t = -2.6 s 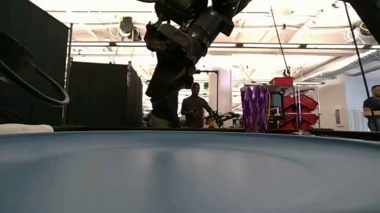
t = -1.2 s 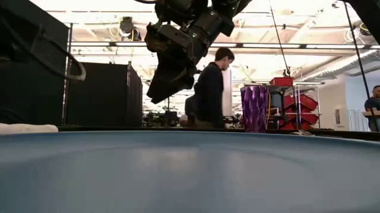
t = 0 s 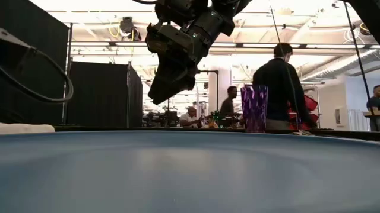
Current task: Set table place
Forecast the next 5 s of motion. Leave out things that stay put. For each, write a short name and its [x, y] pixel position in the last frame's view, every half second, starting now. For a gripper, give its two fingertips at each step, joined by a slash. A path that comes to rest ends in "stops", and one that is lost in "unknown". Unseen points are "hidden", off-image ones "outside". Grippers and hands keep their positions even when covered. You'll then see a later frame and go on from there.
white cloth napkin: [26, 128] [26, 128] [23, 128] [24, 128] [24, 128] [17, 129] [17, 129] [17, 129] [20, 129] stops
right gripper: [149, 96]/[156, 104] [151, 98]/[157, 105] [150, 98]/[157, 105] [150, 97]/[157, 105] [150, 96]/[156, 105] [150, 96]/[157, 105] [149, 96]/[156, 105] [148, 95]/[155, 105] [135, 82]/[141, 93] [120, 74]/[126, 86] [96, 83]/[105, 96]

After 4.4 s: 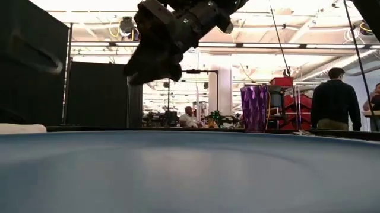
right gripper: [124, 72]/[130, 83] [102, 81]/[110, 94] [76, 93]/[85, 105] [50, 104]/[59, 116] [39, 112]/[48, 123] [38, 118]/[47, 128] [34, 113]/[44, 124] [31, 107]/[40, 121] [23, 107]/[31, 121] [12, 117]/[18, 128] [34, 127]/[33, 131]

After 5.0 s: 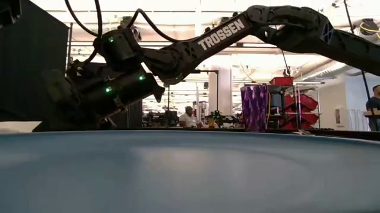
white cloth napkin: [19, 127] [30, 126] [38, 126] [40, 127] [39, 127] [39, 126] [37, 122] [34, 122] [32, 124] [28, 124] [26, 123]
right gripper: [34, 127]/[33, 131] [55, 125]/[54, 128] [74, 125]/[74, 128] [84, 128]/[83, 130] [82, 128]/[81, 130] [81, 127]/[80, 130] [87, 127]/[87, 130] [76, 106]/[85, 113] [59, 92]/[74, 103] [52, 109]/[65, 120] [56, 115]/[66, 124]

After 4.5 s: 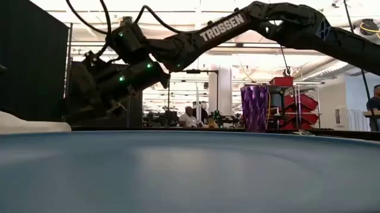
right gripper: [52, 109]/[65, 120] [56, 115]/[66, 124] [60, 121]/[67, 128] [62, 116]/[69, 124] [63, 104]/[71, 113] [64, 91]/[73, 102] [120, 59]/[126, 71] outside [184, 1]/[187, 2] [186, 2]/[189, 9] [188, 3]/[190, 14]

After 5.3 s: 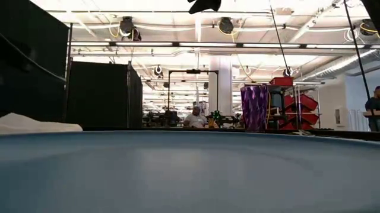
white cloth napkin: [33, 125] [32, 125] [32, 125] [32, 125] [31, 125] [30, 125] [25, 127] stops
left gripper: outside outside outside outside outside outside outside outside outside [44, 70]/[39, 73] [87, 57]/[82, 60]
right gripper: [188, 1]/[189, 13] [188, 1]/[189, 13] [189, 1]/[190, 13] [189, 1]/[190, 14] [190, 1]/[191, 14] [190, 1]/[191, 14] [190, 1]/[191, 14] [191, 2]/[192, 15] [198, 7]/[200, 18] [212, 21]/[215, 31] [226, 45]/[231, 55]

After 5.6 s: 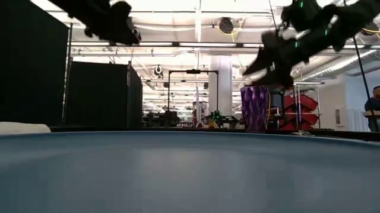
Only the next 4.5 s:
metal fork: [303, 133] [303, 133] [303, 133] [303, 133] [303, 133] [302, 134] [283, 107] [265, 80] [239, 45] [225, 30]
left gripper: [140, 41]/[134, 44] [157, 64]/[151, 67] [165, 62]/[158, 66] [171, 72]/[164, 78] [173, 79]/[167, 86] [174, 79]/[167, 86] [174, 78]/[168, 85] [175, 78]/[168, 85] [188, 42]/[183, 51] [193, 20]/[190, 31]
right gripper: [243, 75]/[252, 84] [251, 95]/[259, 105] [282, 110]/[294, 113] [298, 124]/[311, 123] [297, 131]/[308, 131] [293, 135]/[299, 135] [278, 107]/[282, 108] [263, 80]/[265, 82] [233, 41]/[235, 44] [218, 22]/[219, 26]

